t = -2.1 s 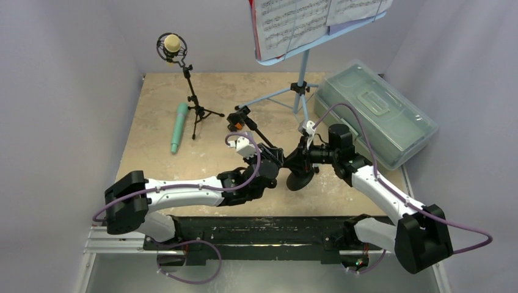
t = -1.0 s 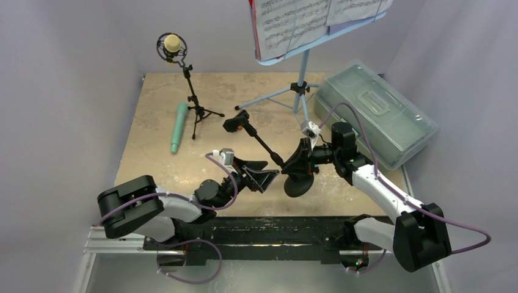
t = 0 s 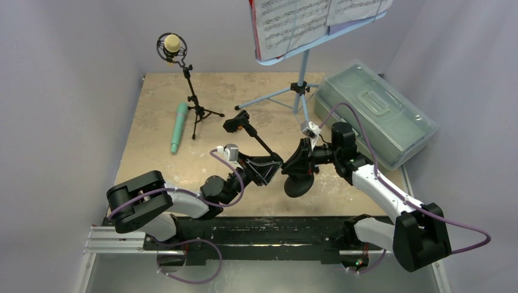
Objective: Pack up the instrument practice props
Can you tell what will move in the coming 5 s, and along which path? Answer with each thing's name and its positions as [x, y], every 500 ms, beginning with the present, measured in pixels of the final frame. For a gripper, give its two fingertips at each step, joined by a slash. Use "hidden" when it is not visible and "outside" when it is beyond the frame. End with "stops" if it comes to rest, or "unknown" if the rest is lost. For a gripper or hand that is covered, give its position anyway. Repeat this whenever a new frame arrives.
robot's left gripper: [274, 156]/[281, 161] [277, 154]/[279, 156] [277, 149]/[281, 147] [263, 157]/[282, 157] [259, 160]/[273, 167] [264, 156]/[274, 166] [267, 156]/[276, 165] [274, 152]/[281, 157] [281, 147]/[283, 147] [280, 149]/[291, 146] [268, 162]/[284, 171]
robot's right gripper: [281, 170]/[281, 168] [281, 167]/[281, 165] [283, 159]/[284, 156] [284, 160]/[285, 158] [283, 164]/[283, 161] [283, 165]/[283, 162] [282, 165]/[283, 163] [282, 165]/[283, 163] [284, 163]/[284, 161] [285, 159]/[286, 157] [283, 166]/[283, 163]

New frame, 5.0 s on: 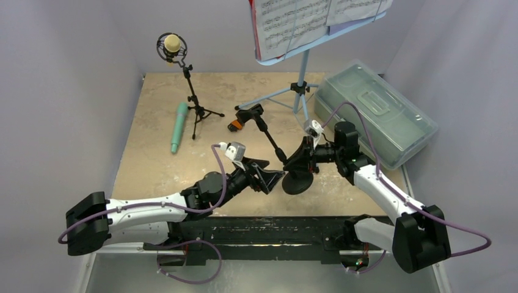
black round-base microphone stand: [276, 150] [281, 158] [287, 166] [286, 167] [257, 158] [204, 147] [156, 138] [143, 128] [149, 116] [154, 104] [154, 101]
robot's left gripper: [269, 162]/[284, 171] [271, 157]/[283, 176] [279, 151]/[292, 169] [290, 157]/[292, 160] [257, 142]/[261, 145] [199, 132]/[204, 131] [143, 118]/[148, 115] [137, 109]/[142, 107] [141, 90]/[155, 85] [137, 99]/[157, 91] [148, 121]/[168, 109]
robot's right gripper: [283, 167]/[283, 164] [283, 161]/[282, 157] [288, 170]/[287, 167] [288, 172]/[287, 168] [296, 175]/[289, 152] [292, 158]/[297, 140] stops

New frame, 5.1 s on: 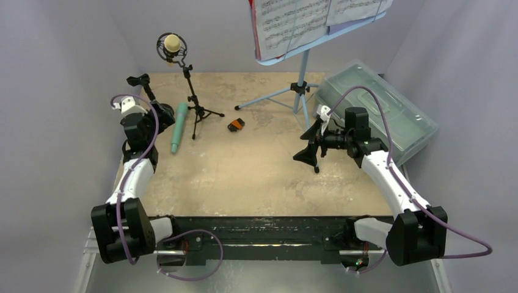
black tripod stand with shock mount: [189, 84] [189, 84] [189, 84] [189, 84] [189, 84] [189, 84] [189, 84] [191, 87] [194, 93] [197, 99] [225, 118]
cream microphone: [172, 48] [172, 48] [172, 48] [172, 48] [172, 48] [172, 48] [172, 48] [173, 50] [176, 54] [178, 59] [214, 79]
robot's left gripper: [149, 122]/[169, 110] [167, 126]/[187, 117] [174, 124]/[195, 118] [177, 121]/[198, 117] [182, 119]/[202, 117] [182, 112]/[201, 112] [185, 84]/[194, 85] [195, 84]/[197, 85] [192, 82]/[194, 83] [203, 100]/[205, 101] [226, 125]/[227, 126]

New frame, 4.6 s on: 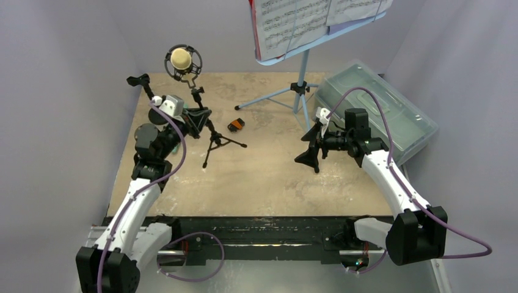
black tripod stand with shock mount: [202, 104] [231, 122] [258, 137] [273, 135] [272, 134] stops
cream microphone: [183, 63] [223, 83] [260, 101] [278, 104] [273, 105] stops
robot's left gripper: [208, 108]/[210, 109] [232, 128]/[234, 130] [263, 147]/[264, 149] [279, 145]/[280, 147] [276, 144]/[277, 145] [267, 138]/[275, 148] [247, 140]/[265, 154] [235, 124]/[257, 135] [235, 112]/[258, 130] [243, 101]/[263, 128] [252, 92]/[270, 122]

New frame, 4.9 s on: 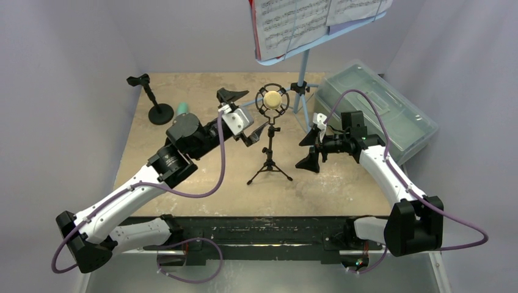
cream microphone: [272, 102] [272, 102] [273, 102] [273, 102] [271, 101] [258, 96] [237, 90] [216, 84] [199, 118] [197, 135] [193, 139]
robot's left gripper: [249, 92]/[269, 121] [263, 95]/[276, 122] [269, 91]/[282, 115] [271, 91]/[281, 108] [272, 91]/[280, 105] [264, 82]/[273, 98] [232, 72]/[246, 90] [208, 68]/[224, 78] [193, 91]/[206, 96] [193, 110]/[204, 113] [186, 117]/[196, 119]

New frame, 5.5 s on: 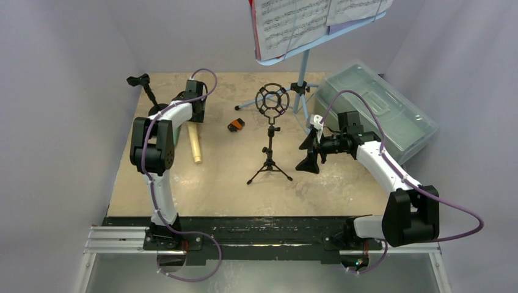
black tripod stand with shock mount: [270, 132] [270, 132] [270, 132] [270, 132] [270, 132] [270, 132] [270, 132] [271, 132] [274, 133] [280, 137] [283, 138]
robot's left gripper: [186, 119]/[196, 120] [181, 117]/[200, 119] [180, 112]/[203, 115] [193, 117]/[215, 121] [234, 130]/[248, 146] [251, 146]/[263, 167] [262, 136]/[272, 157] [274, 140]/[277, 148] [277, 141]/[278, 143] [288, 144]/[290, 145] [293, 142]/[294, 143]
robot's right gripper: [296, 168]/[299, 149] [296, 168]/[299, 149] [296, 168]/[299, 148] [296, 167]/[299, 148] [296, 167]/[299, 148] [296, 167]/[299, 147] [296, 167]/[299, 147] [296, 168]/[299, 148] [296, 169]/[299, 149] [296, 172]/[295, 148] [292, 172]/[290, 155]

